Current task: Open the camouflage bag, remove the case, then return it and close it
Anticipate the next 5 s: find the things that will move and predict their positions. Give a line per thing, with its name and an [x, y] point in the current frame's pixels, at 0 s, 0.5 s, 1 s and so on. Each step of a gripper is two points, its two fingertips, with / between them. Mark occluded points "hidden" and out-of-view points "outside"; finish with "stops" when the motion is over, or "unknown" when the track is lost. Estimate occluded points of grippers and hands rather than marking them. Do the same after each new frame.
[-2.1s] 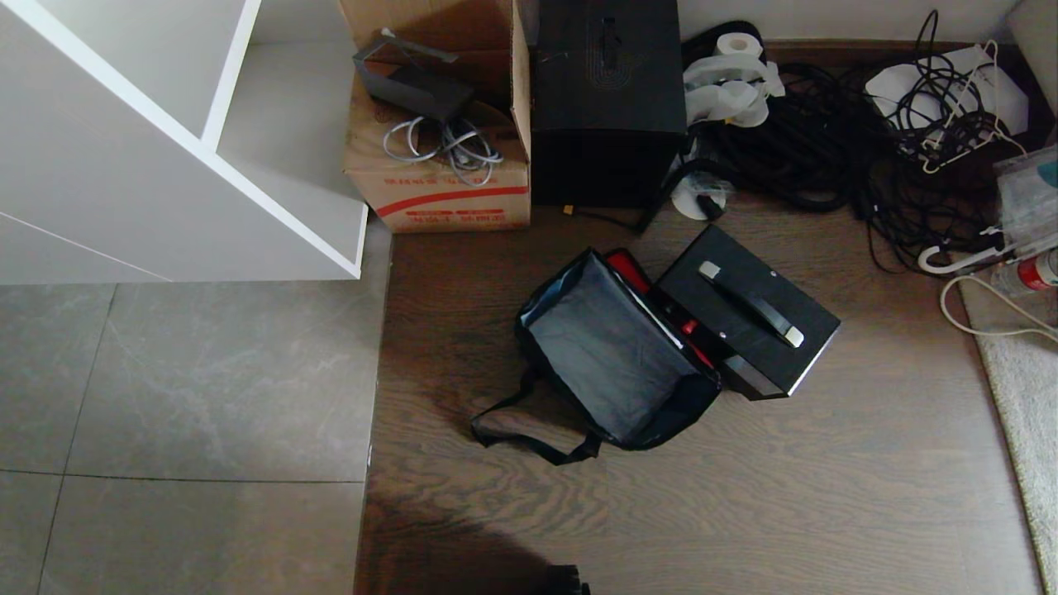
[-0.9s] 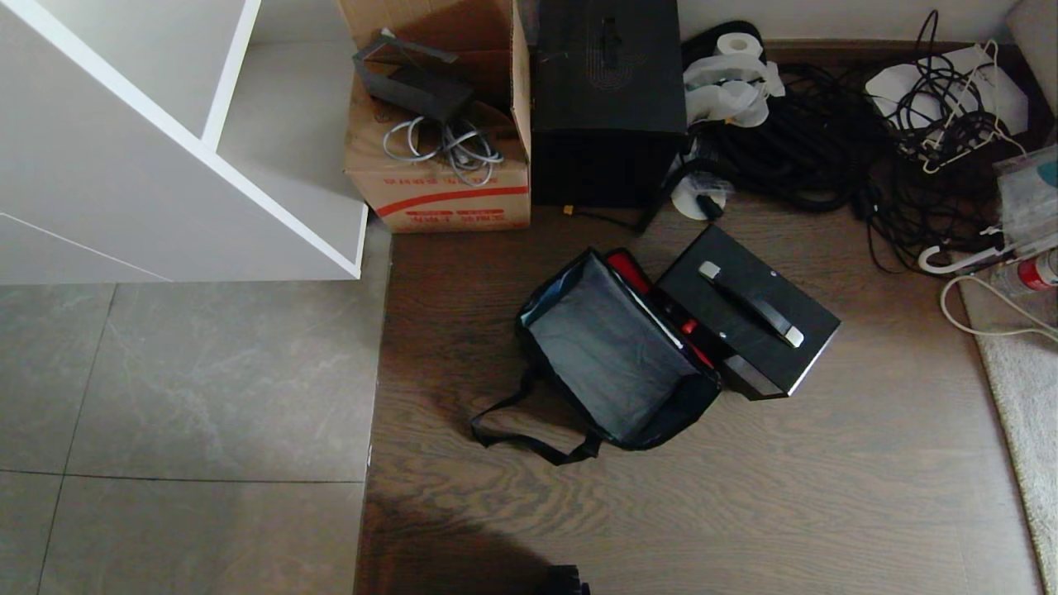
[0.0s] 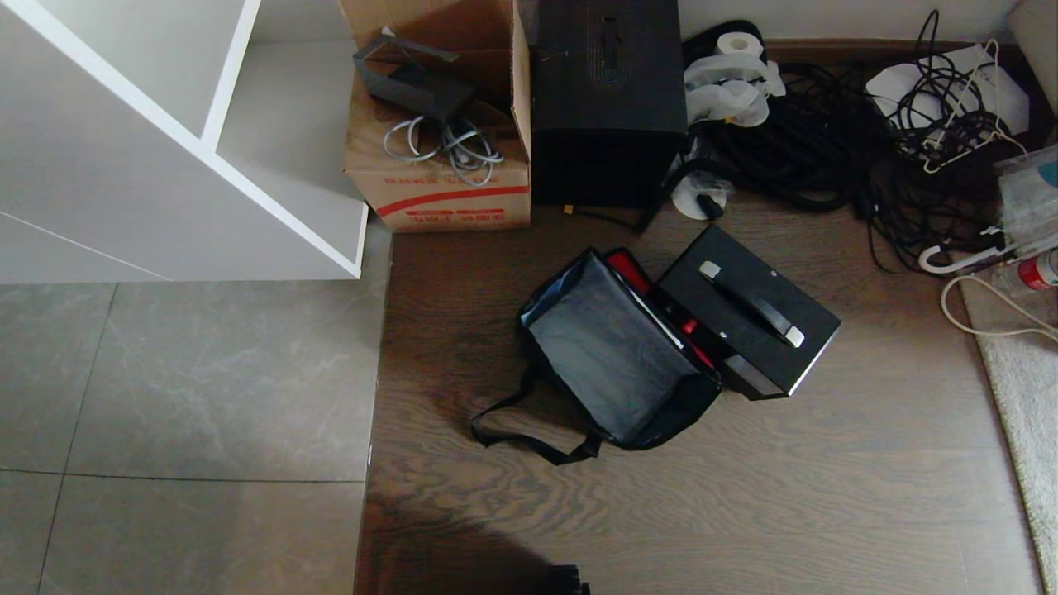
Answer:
robot's right gripper: outside [925, 450]/[926, 449] [846, 462]/[847, 462] [833, 451]/[834, 451] [831, 441]/[831, 441] [819, 445]/[820, 445] [803, 436]/[804, 436] [780, 421]/[781, 421] [768, 417]/[769, 417] [742, 392]/[773, 395] [716, 341]/[765, 340]

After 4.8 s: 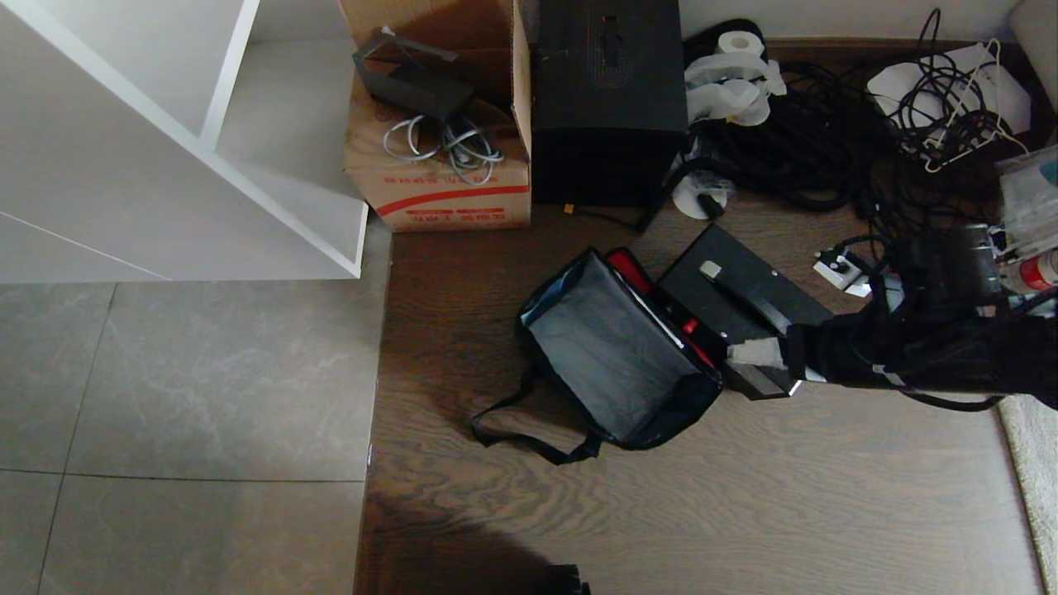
robot's right gripper: [728, 361]/[772, 365] [727, 356]/[783, 337] [761, 324]/[826, 289] [746, 311]/[809, 271] [737, 296]/[792, 249] [743, 311]/[790, 262] [738, 310]/[783, 263] [749, 292]/[795, 245] [776, 264]/[826, 218] [786, 266]/[836, 220] [786, 274]/[834, 230]

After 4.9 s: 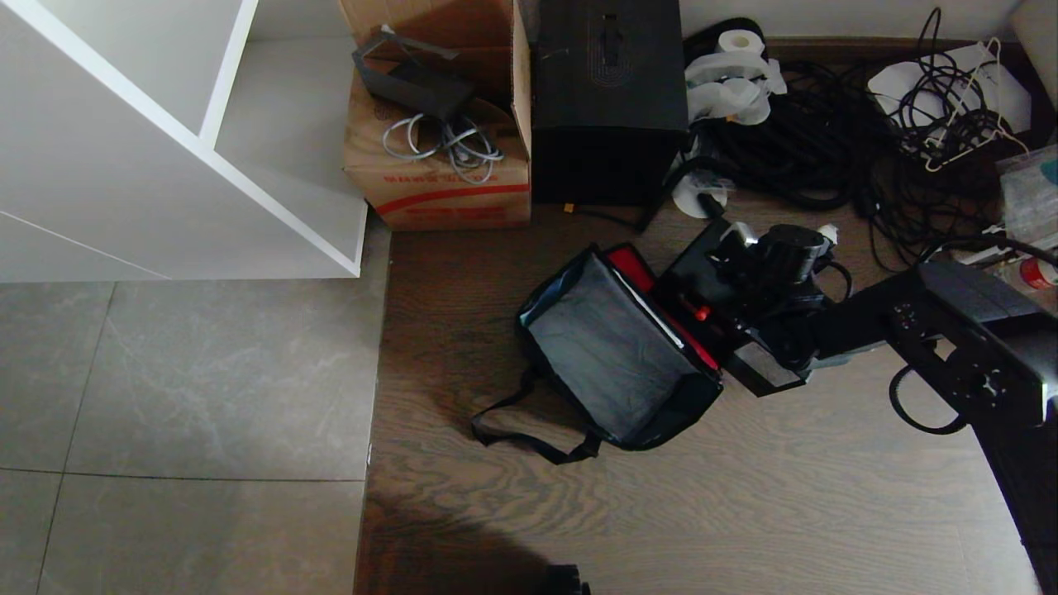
black case with handle: [751, 306] [752, 306] [760, 298] [779, 277] [791, 248] [784, 242] [742, 284] [693, 316] [658, 334] [640, 336] [636, 335]
robot's right gripper: [786, 273]/[834, 229] [794, 273]/[820, 249] [810, 260]/[815, 255] [836, 221]/[842, 216] [879, 173]/[887, 166] [853, 164]/[862, 155] [787, 212]/[797, 203] [732, 260]/[741, 252] [696, 286]/[705, 279] [667, 284]/[675, 278] [669, 287]/[678, 281]

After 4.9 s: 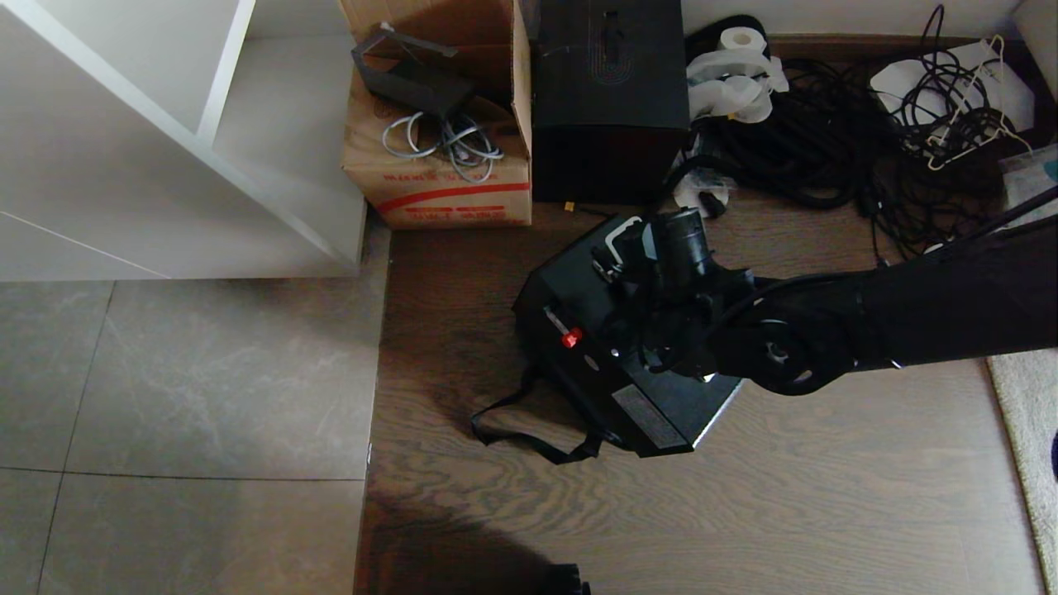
black case with handle: [633, 336] [642, 334] [651, 332] [649, 335] [647, 338] [644, 340] [640, 341] [634, 341] [628, 342] [624, 344] [620, 353]
robot's right gripper: [666, 288]/[674, 282] [680, 285]/[688, 279] [682, 286]/[691, 280] [683, 291]/[692, 285] [681, 295]/[690, 289] [678, 297]/[686, 291] [669, 297]/[677, 291] [652, 299]/[659, 293] [649, 297]/[656, 291] [644, 297]/[651, 291] [638, 312]/[645, 306]

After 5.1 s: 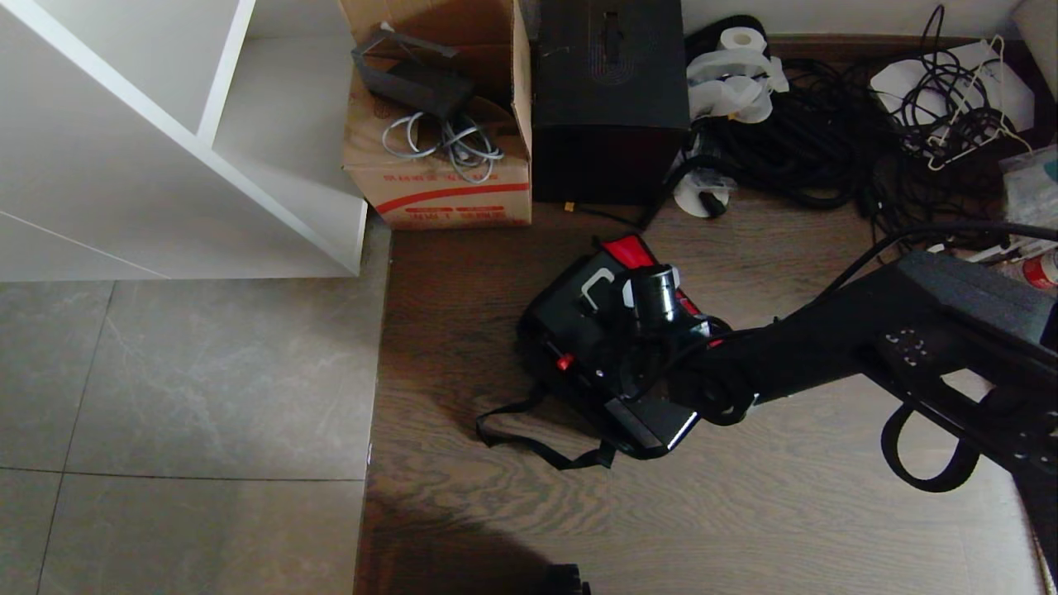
robot's right gripper: [638, 315]/[644, 308] [633, 320]/[640, 314] [625, 323]/[647, 303] [623, 339]/[664, 300] [636, 348]/[690, 311] [709, 330]/[767, 343] [707, 305]/[754, 344] [714, 313]/[755, 360] [707, 323]/[744, 373] [694, 331]/[730, 382] [689, 330]/[724, 379]

